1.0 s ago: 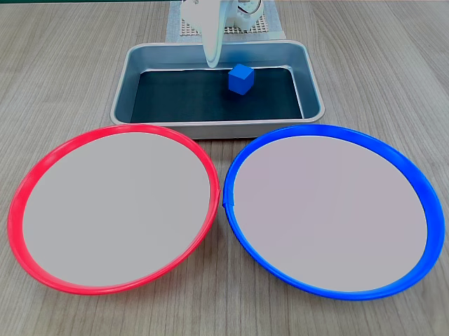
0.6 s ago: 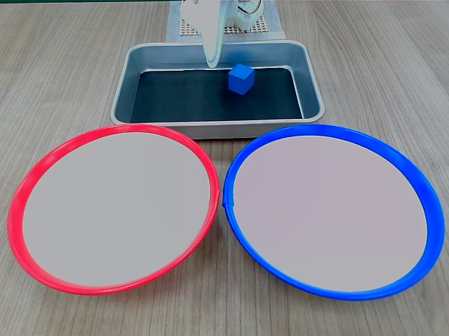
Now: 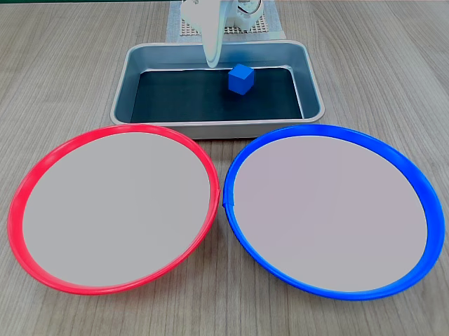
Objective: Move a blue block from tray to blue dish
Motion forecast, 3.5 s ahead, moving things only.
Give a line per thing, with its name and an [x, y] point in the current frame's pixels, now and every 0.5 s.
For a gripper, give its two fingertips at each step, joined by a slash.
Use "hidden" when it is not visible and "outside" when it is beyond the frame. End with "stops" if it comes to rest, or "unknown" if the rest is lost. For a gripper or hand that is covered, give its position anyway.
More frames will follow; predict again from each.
blue block: [241, 79] [241, 79] [241, 79] [239, 80] [255, 51] [284, 109] [312, 166] [341, 223]
white robot gripper: [212, 67]/[214, 64] [210, 52]/[213, 50] [220, 66]/[235, 48] [234, 90]/[246, 72] [256, 58]/[254, 47] [250, 46]/[249, 38] [244, 34]/[244, 29] [238, 22]/[239, 20]

